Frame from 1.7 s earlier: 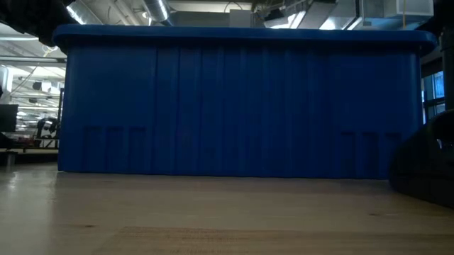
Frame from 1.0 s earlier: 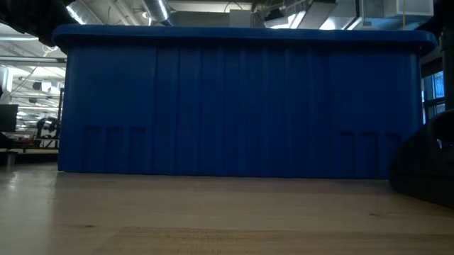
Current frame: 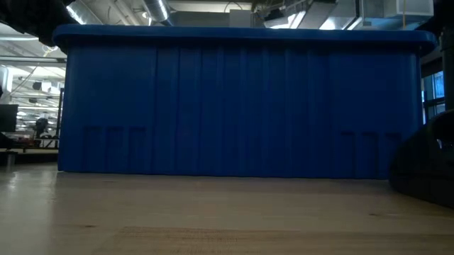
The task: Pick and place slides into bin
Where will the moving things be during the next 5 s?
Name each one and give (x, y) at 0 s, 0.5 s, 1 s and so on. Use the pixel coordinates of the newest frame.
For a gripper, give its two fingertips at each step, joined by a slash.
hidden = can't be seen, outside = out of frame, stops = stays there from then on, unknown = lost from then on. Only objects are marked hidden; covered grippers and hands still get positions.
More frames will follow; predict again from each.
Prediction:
black slide sandal: hidden hidden hidden hidden hidden hidden (232, 11) (215, 21) (190, 23) (178, 22) (179, 22)
black slide sandal: (431, 163) (427, 163) (422, 164) (419, 164) stops
left gripper: outside outside outside outside outside outside (106, 21)/(101, 24) (131, 11)/(126, 13) (153, 20)/(146, 21) (171, 25)/(162, 26) (183, 19)/(174, 28)
right gripper: outside outside outside outside outside outside outside (203, 17)/(226, 18) (185, 15)/(206, 16) (177, 7)/(197, 8) (175, 5)/(195, 7)

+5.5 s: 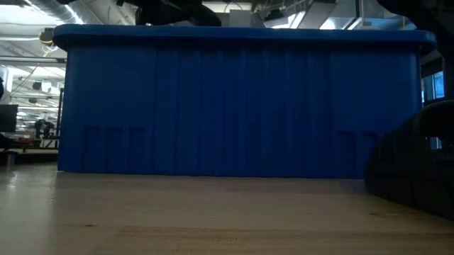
black slide sandal: (181, 21) (176, 21) (171, 21) (169, 19) (169, 16) (173, 13) (176, 11) (176, 12) (175, 13) (174, 15) (180, 17)
left gripper: (195, 13)/(186, 30) (196, 15)/(183, 26) (197, 18)/(181, 23) (194, 16)/(178, 24) (192, 14)/(179, 23) (189, 9)/(179, 18) (188, 6)/(179, 14) (187, 6)/(178, 15) (185, 8)/(177, 16) (182, 10)/(176, 18) (186, 10)/(180, 19)

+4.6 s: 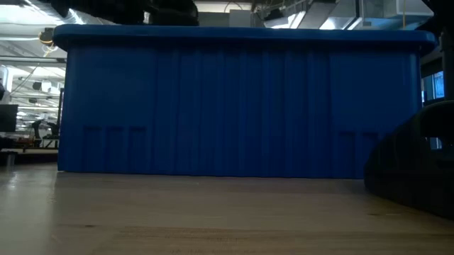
black slide sandal: (174, 16) (182, 17) (189, 18) (190, 18) (192, 18) (193, 17) (196, 17) (202, 18) (208, 18) (198, 23) hidden
left gripper: (181, 10)/(176, 18) (188, 10)/(181, 19) (193, 11)/(186, 20) (194, 11)/(187, 20) (194, 10)/(187, 19) (193, 8)/(186, 18) (194, 8)/(186, 17) (192, 8)/(185, 14) (185, 11)/(179, 10) (165, 13)/(159, 13) (158, 6)/(153, 7)
right gripper: (169, 3)/(187, 4) (177, 5)/(196, 7) (184, 8)/(204, 9) (186, 10)/(206, 11) (187, 11)/(207, 12) (189, 12)/(209, 13) (192, 14)/(212, 15) (197, 15)/(217, 17) (202, 15)/(222, 16) (196, 17)/(216, 18) (199, 39)/(220, 40)

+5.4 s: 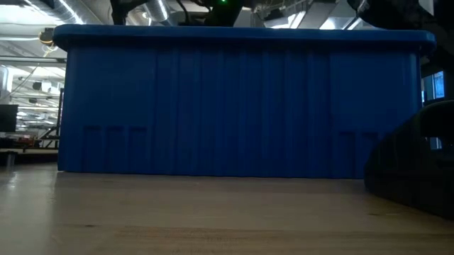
blue plastic bin: (242, 102) (242, 102) (242, 102) (240, 100) (236, 97) stops
left gripper: (153, 0)/(148, 1) (155, 0)/(149, 1) (156, 0)/(150, 1) (156, 1)/(150, 3) (155, 4)/(149, 5) (155, 5)/(149, 6) (155, 5)/(149, 6) (155, 5)/(149, 6) (155, 5)/(149, 6) (155, 6)/(149, 7) (155, 9)/(149, 10)
right gripper: (202, 57)/(223, 57) (204, 65)/(225, 65) (205, 71)/(226, 71) (206, 72)/(227, 72) (205, 74)/(226, 74) (204, 75)/(226, 75) (202, 73)/(228, 73) (196, 62)/(234, 62) (194, 45)/(233, 45) (197, 36)/(235, 36) (209, 34)/(245, 34)

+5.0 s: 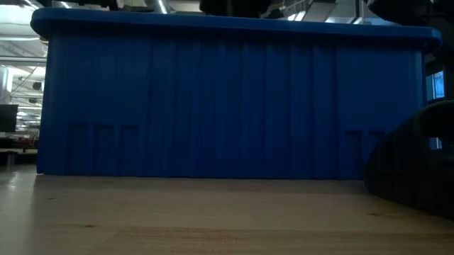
right gripper: (209, 34)/(245, 34) (206, 34)/(241, 34) (209, 50)/(241, 50) (206, 42)/(238, 42) (203, 33)/(235, 33) (208, 32)/(238, 32) (215, 32)/(243, 33) (222, 32)/(247, 34) (222, 31)/(247, 33) (219, 29)/(245, 31) (216, 28)/(245, 30)

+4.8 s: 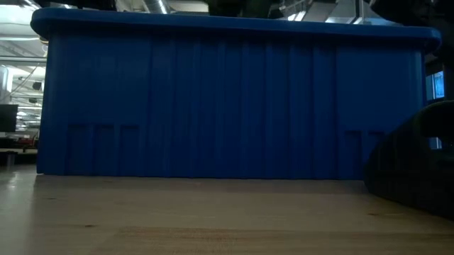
right gripper: (216, 28)/(245, 30) outside outside outside outside (381, 21)/(405, 30) (382, 22)/(405, 30) (383, 22)/(407, 30) outside outside outside

